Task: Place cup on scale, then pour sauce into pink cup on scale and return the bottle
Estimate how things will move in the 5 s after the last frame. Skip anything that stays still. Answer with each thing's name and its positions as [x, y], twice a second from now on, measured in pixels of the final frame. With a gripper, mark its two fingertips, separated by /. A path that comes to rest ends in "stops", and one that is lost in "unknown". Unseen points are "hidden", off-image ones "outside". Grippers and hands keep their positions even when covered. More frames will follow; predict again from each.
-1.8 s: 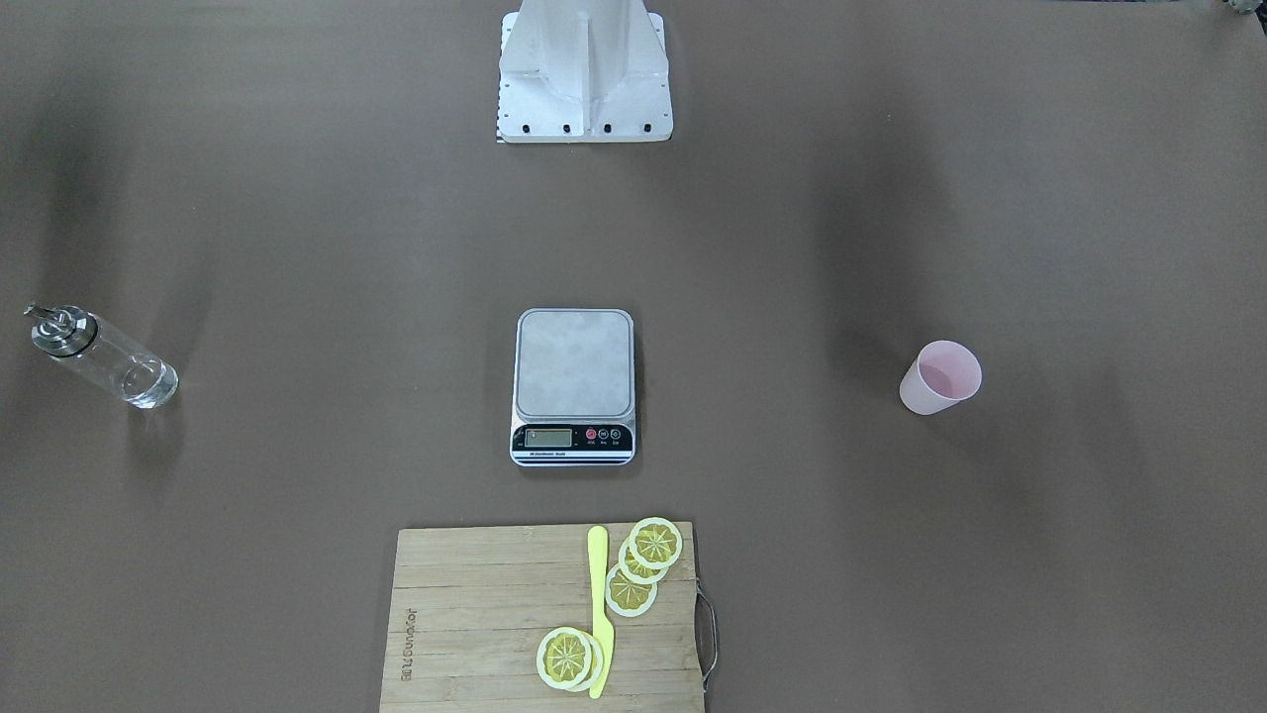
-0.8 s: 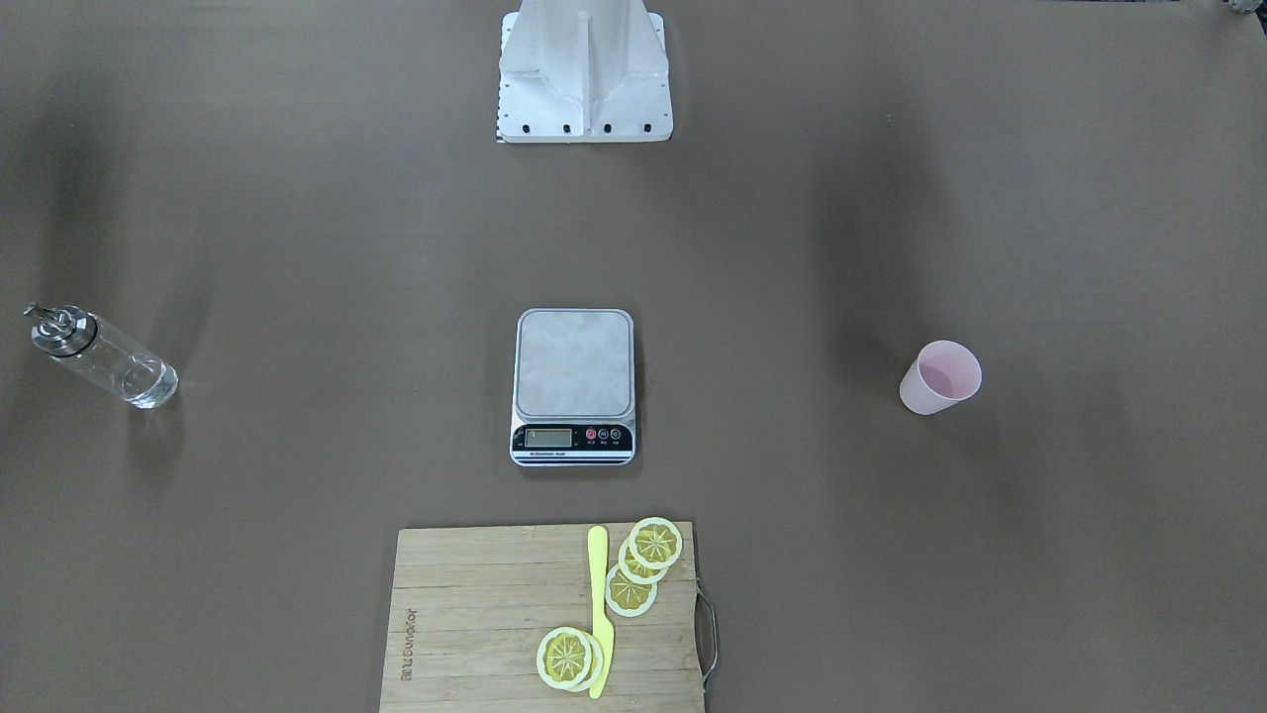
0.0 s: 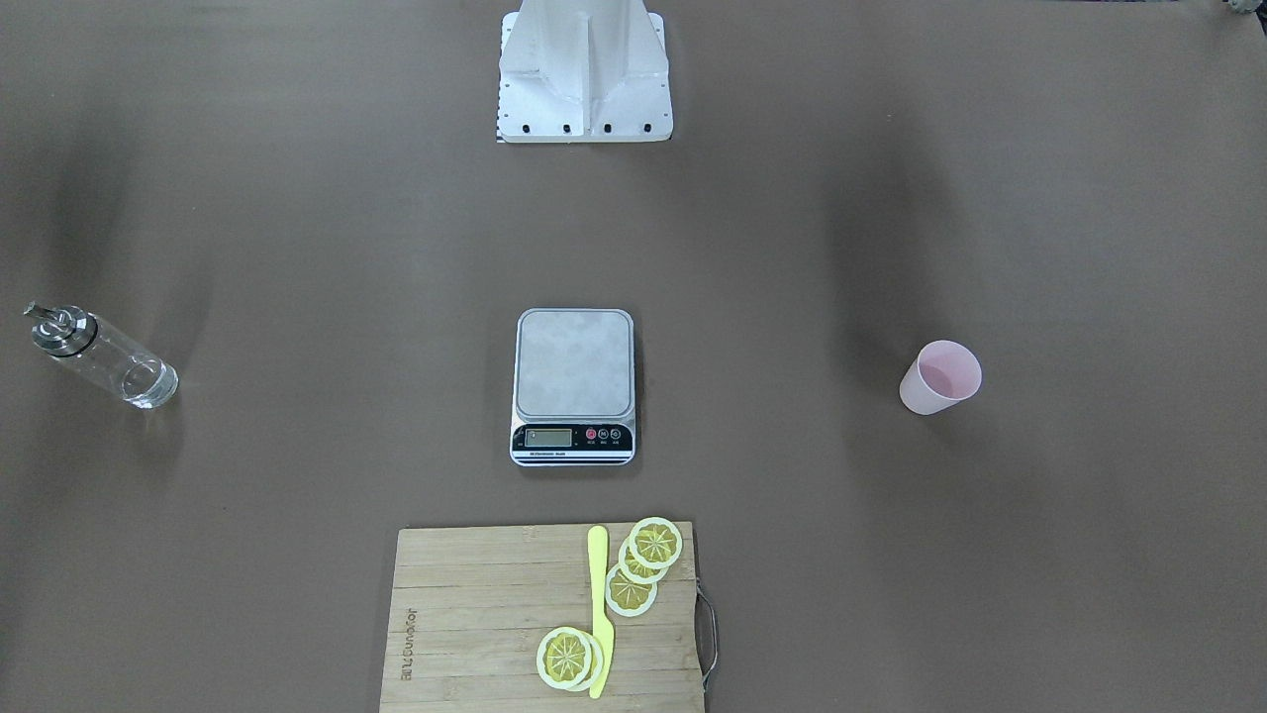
robot's left gripper: outside outside outside outside/[1253, 252] [1201, 285]/[1143, 272] [1118, 313]/[1068, 307] [1031, 352]/[988, 348] [1006, 371]/[972, 368] [996, 376]/[975, 374] stops

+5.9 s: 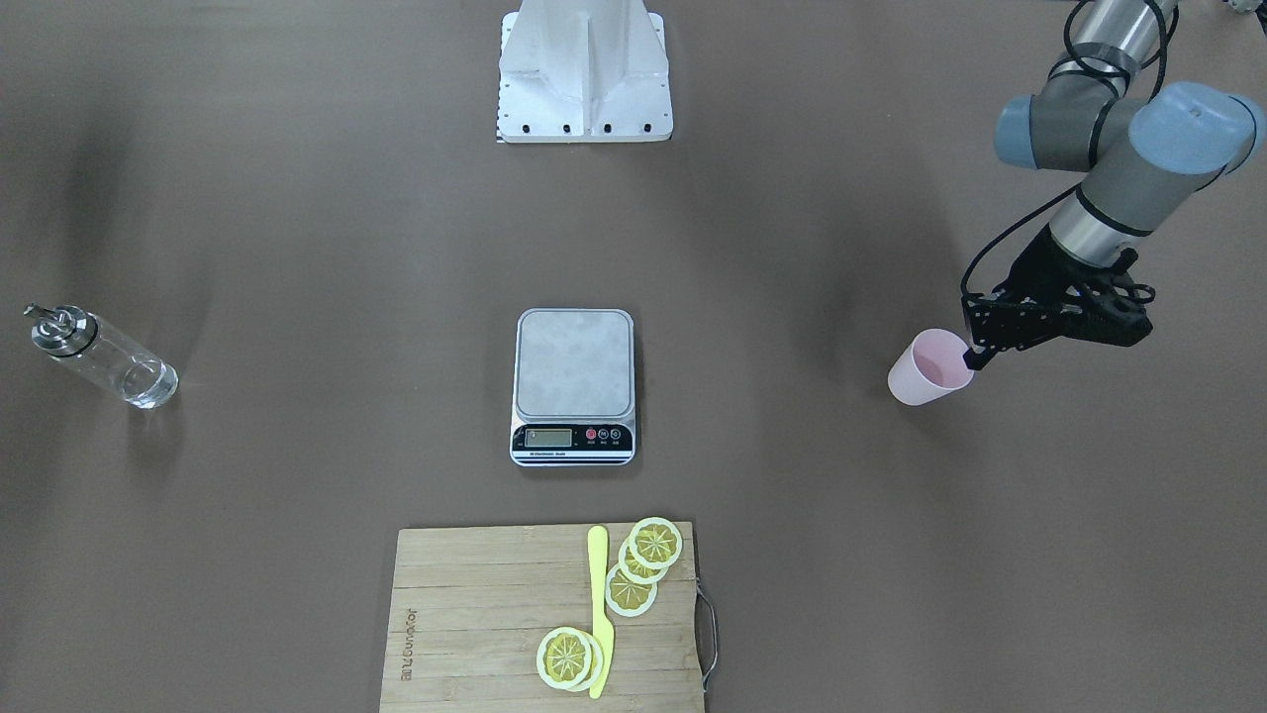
pink plastic cup: [928, 366] [844, 357] [760, 348] [690, 333] [623, 318] [596, 332] [578, 341] [573, 338] stops
robot's left gripper: [971, 365]/[970, 365] [937, 365]/[936, 365] [810, 353]/[809, 353] [717, 328]/[716, 328] [661, 317]/[660, 317] [615, 337]/[614, 337] [613, 343]/[611, 343] [607, 339]/[606, 340] [602, 339]/[599, 339] [630, 325]/[567, 330] [720, 304]/[639, 302]

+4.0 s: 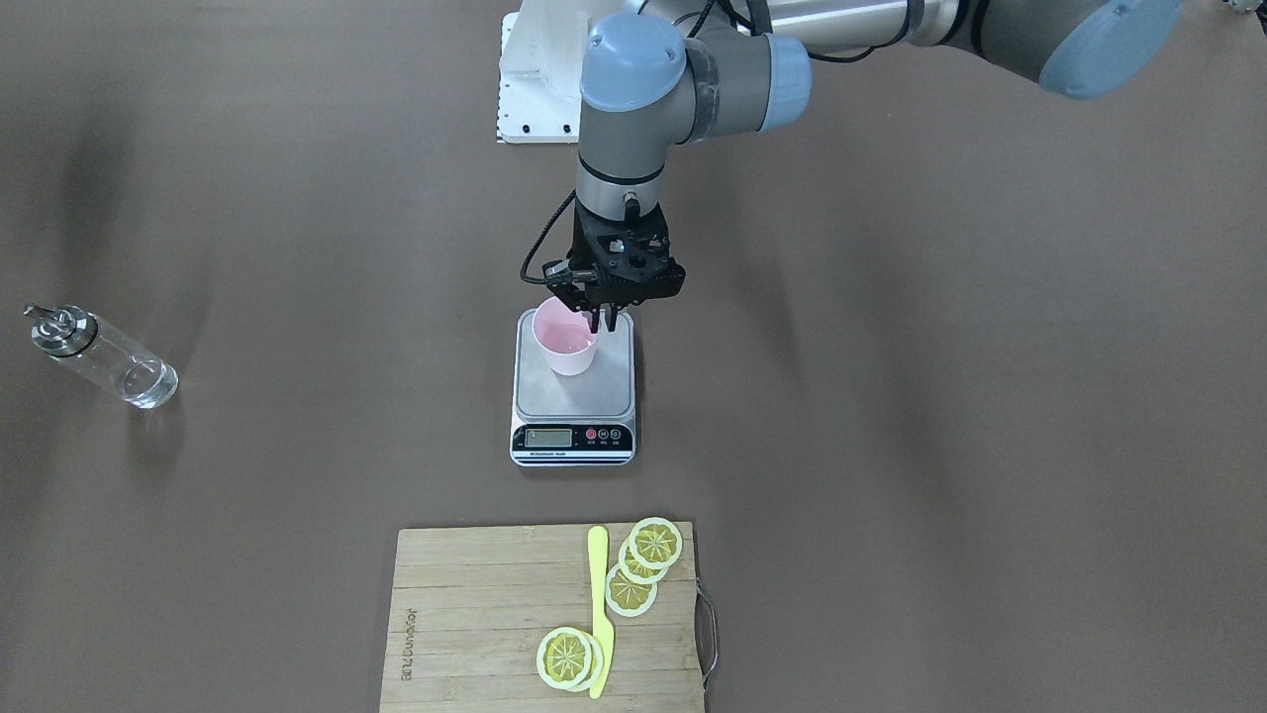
robot's left gripper: [602, 339]/[597, 339] [634, 322]/[565, 327] [732, 303]/[651, 300] [946, 321]/[857, 309] [1265, 320]/[1166, 299] outside outside stops
robot's right gripper: outside outside outside outside outside outside [32, 298]/outside [58, 327]/outside [86, 329]/[26, 389] [106, 334]/[49, 395] [122, 340]/[65, 402]

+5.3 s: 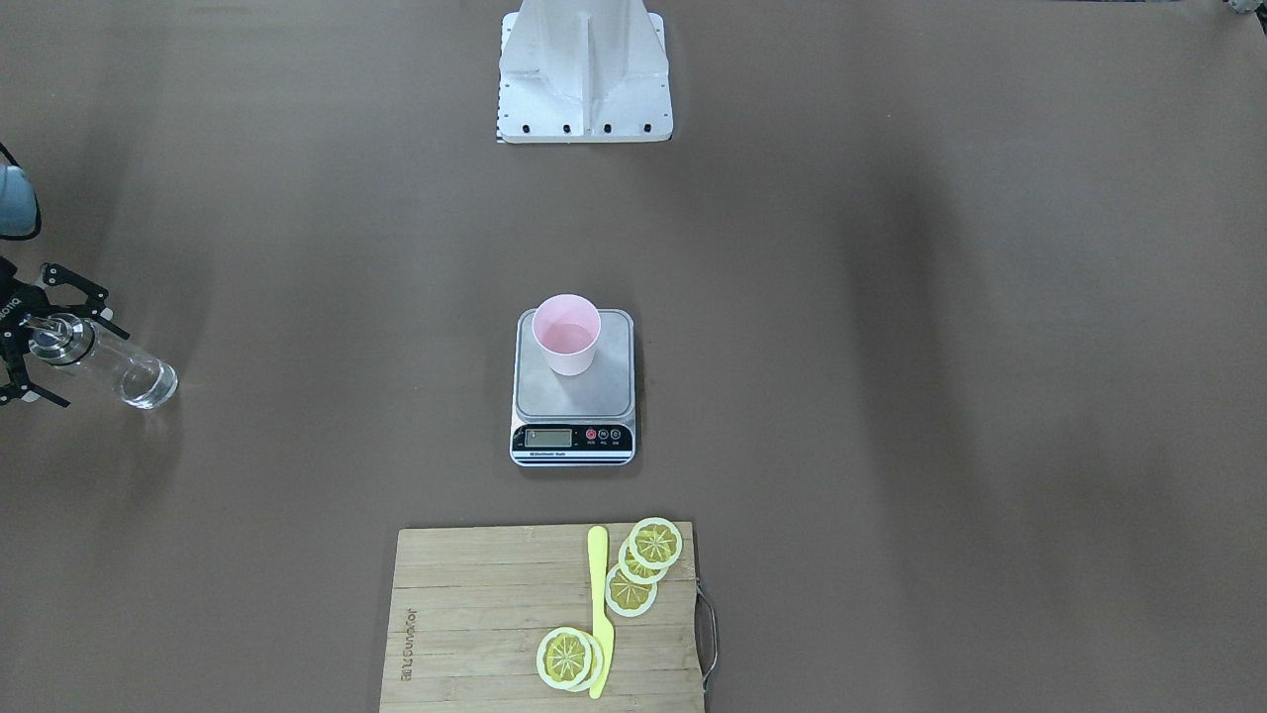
robot's right gripper: [125, 340]/[69, 402] [129, 339]/[74, 401] [136, 338]/[82, 400] [142, 336]/[90, 398] [148, 337]/[97, 398] [150, 336]/[100, 397] [151, 335]/[101, 397] [152, 336]/[104, 395] [150, 345]/[117, 388] [155, 338]/[123, 381] [155, 336]/[123, 380]

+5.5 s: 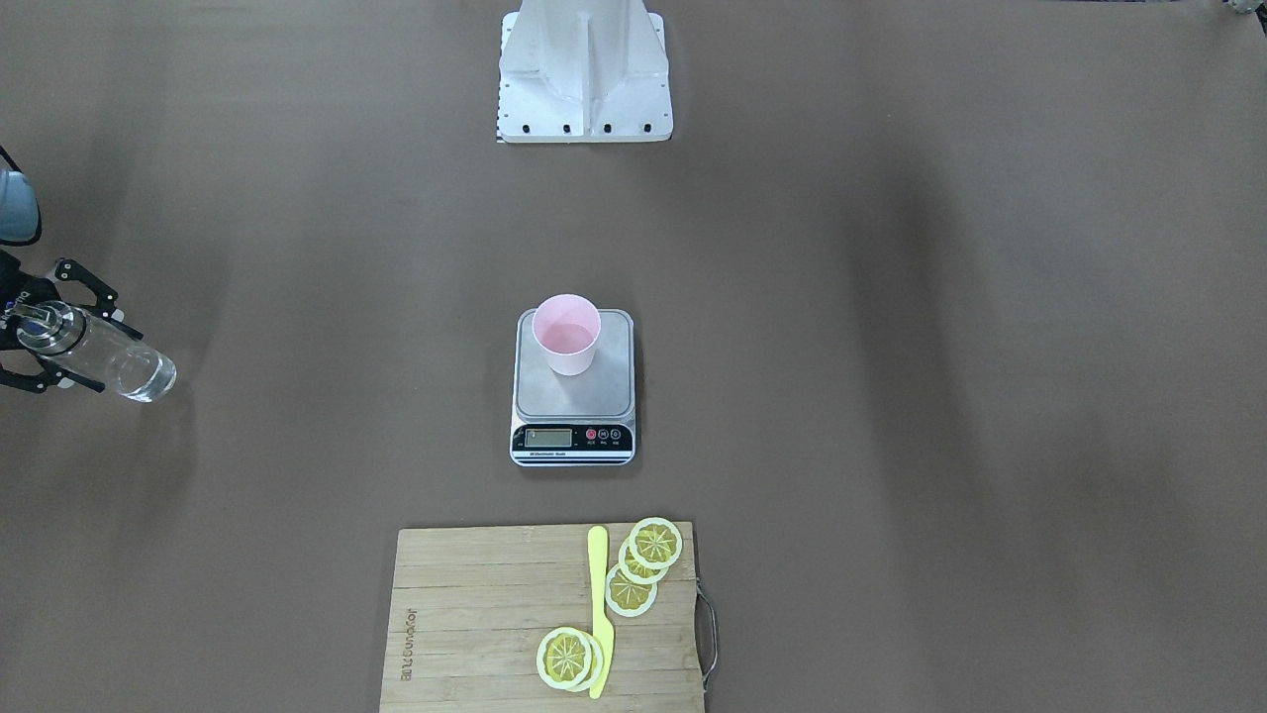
clear glass bottle with metal spout: [99, 351] [96, 361] [92, 372] [91, 381] [158, 341] [222, 307] [273, 309] [303, 302] [327, 298] [349, 313] [382, 316]
robot's left gripper: outside outside outside outside outside outside outside outside outside outside/[1261, 216] outside/[1254, 206]
robot's right gripper: [139, 341]/[105, 386] [116, 351]/[78, 396] [114, 357]/[72, 402] [139, 371]/[94, 416] [197, 339]/[146, 381] [258, 303]/[204, 340] [296, 301]/[242, 333] [314, 297]/[265, 325] [329, 288]/[284, 315] [353, 305]/[313, 332] [379, 308]/[342, 335]

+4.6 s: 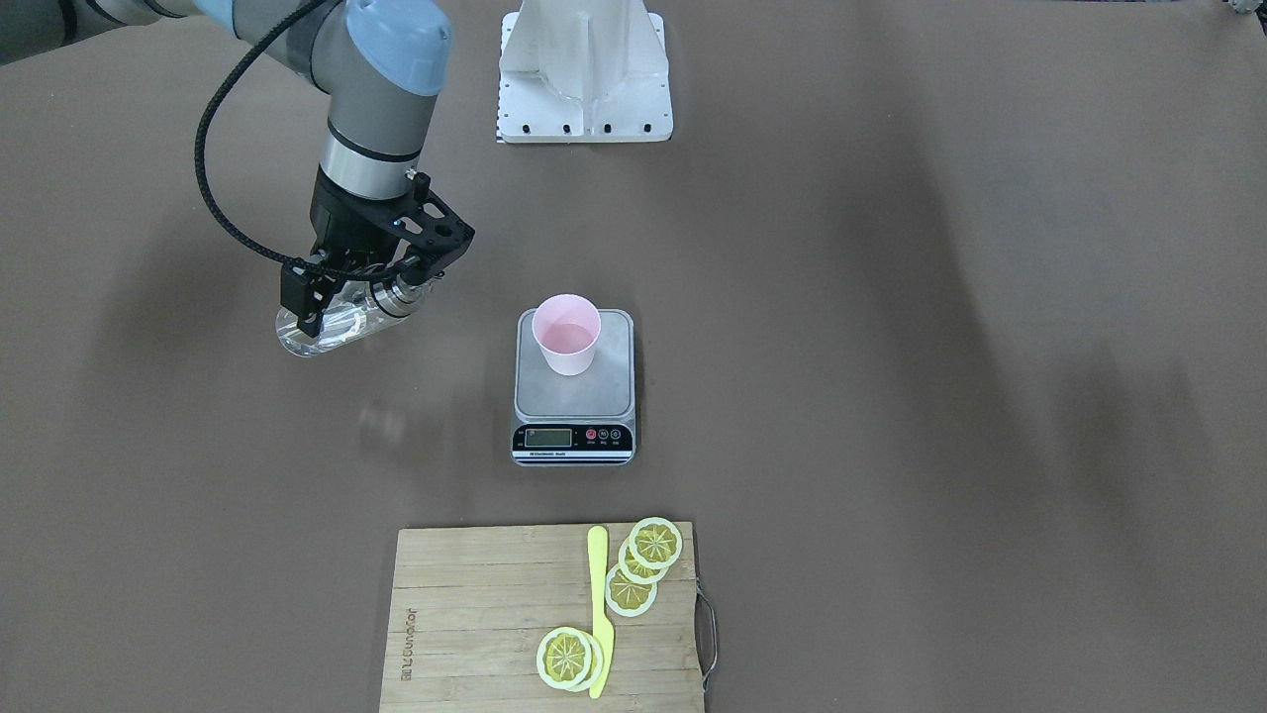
clear glass bottle with metal spout: [352, 315] [388, 316] [406, 314] [415, 314] [425, 316] [426, 316] [424, 314] [422, 313] [416, 307] [412, 302] [410, 299]
robot's right gripper: [356, 307]/[318, 334] [383, 308]/[347, 335] [396, 308]/[362, 336] [403, 301]/[372, 328] [417, 306]/[389, 333] [409, 301]/[382, 328] [410, 299]/[382, 327] [409, 299]/[381, 326] [403, 295]/[374, 321] [395, 289]/[368, 316] [398, 283]/[371, 309]

